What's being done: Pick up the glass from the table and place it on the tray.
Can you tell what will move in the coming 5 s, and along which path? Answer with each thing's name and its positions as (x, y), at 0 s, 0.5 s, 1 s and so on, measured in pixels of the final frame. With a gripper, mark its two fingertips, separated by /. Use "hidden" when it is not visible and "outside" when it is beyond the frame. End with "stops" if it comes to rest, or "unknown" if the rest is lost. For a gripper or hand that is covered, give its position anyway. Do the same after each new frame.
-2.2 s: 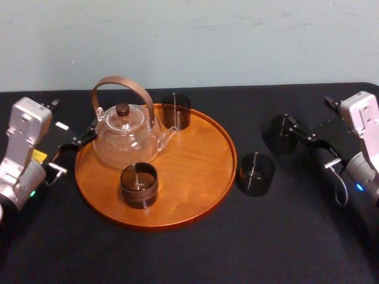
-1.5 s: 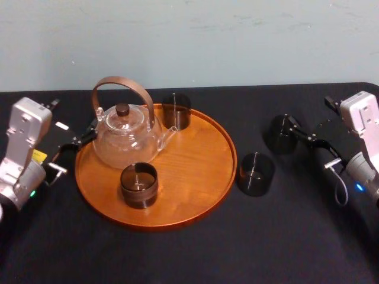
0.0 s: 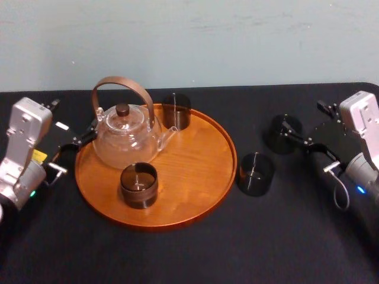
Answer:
dark tinted glass: (256, 175) (256, 175) (256, 175) (256, 175) (256, 175) (256, 175) (256, 175) (255, 174) (254, 174) (253, 174) (247, 173)
robot's right gripper: (286, 119)/(318, 101) (289, 131)/(321, 112) (282, 152)/(313, 132) (268, 167)/(297, 145) (256, 175)/(284, 152) (251, 179)/(278, 157) (250, 181)/(277, 159) (244, 177)/(269, 156) (240, 177)/(266, 156) stops

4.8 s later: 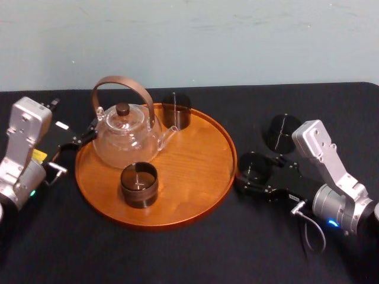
dark tinted glass: (253, 174) (237, 172) (221, 170) (205, 167) (189, 173) (189, 178) (189, 181) stops
robot's right gripper: (242, 176)/(265, 157) (241, 172)/(264, 152) (220, 173)/(243, 150) (194, 172)/(216, 148) (177, 178)/(198, 153) (177, 183)/(198, 158) (177, 184)/(198, 161) (176, 188)/(197, 164) (176, 189)/(198, 164) (178, 189)/(201, 163) (192, 190)/(215, 164)

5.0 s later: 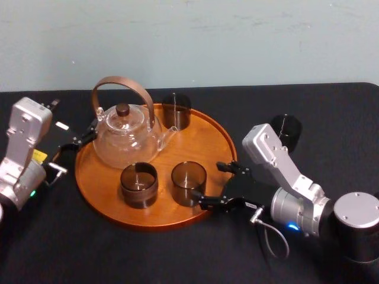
robot's right gripper: (192, 190)/(215, 164) (211, 184)/(236, 160) (232, 180)/(257, 158) (247, 174)/(273, 154) (264, 161)/(291, 145) (279, 151)/(306, 137) (284, 142)/(312, 130) (279, 137)/(307, 124) (271, 136)/(298, 123) (267, 135)/(294, 122) (266, 133)/(293, 120)

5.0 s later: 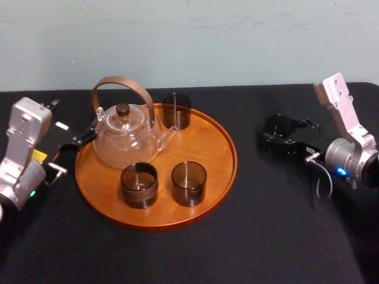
dark tinted glass: (277, 134) (277, 134) (277, 134) (278, 133) (278, 133) (276, 131) (271, 126) (253, 128) (234, 132) (221, 132) (212, 132)
robot's right gripper: (266, 133)/(293, 120) (267, 130)/(294, 117) (267, 129)/(293, 117) (268, 129)/(292, 118) (268, 130)/(292, 118) (268, 126)/(293, 115) (263, 122)/(287, 109) (244, 125)/(268, 109) (222, 132)/(245, 113) (207, 134)/(229, 114) (201, 131)/(222, 111)

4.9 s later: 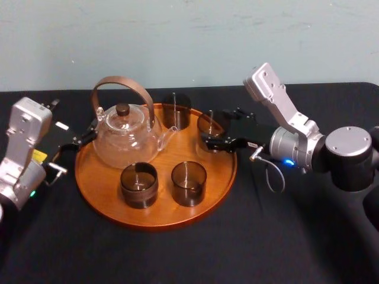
dark tinted glass: (213, 131) (209, 134) (205, 136) (206, 137) (206, 139) stops
robot's right gripper: (202, 132)/(223, 111) (197, 132)/(218, 112) (193, 137)/(213, 116) (194, 138)/(214, 118) (194, 138)/(214, 118) (193, 139)/(216, 117) (195, 140)/(218, 118) (206, 137)/(229, 116) (229, 134)/(253, 113) (254, 132)/(280, 112) (276, 121)/(303, 105)

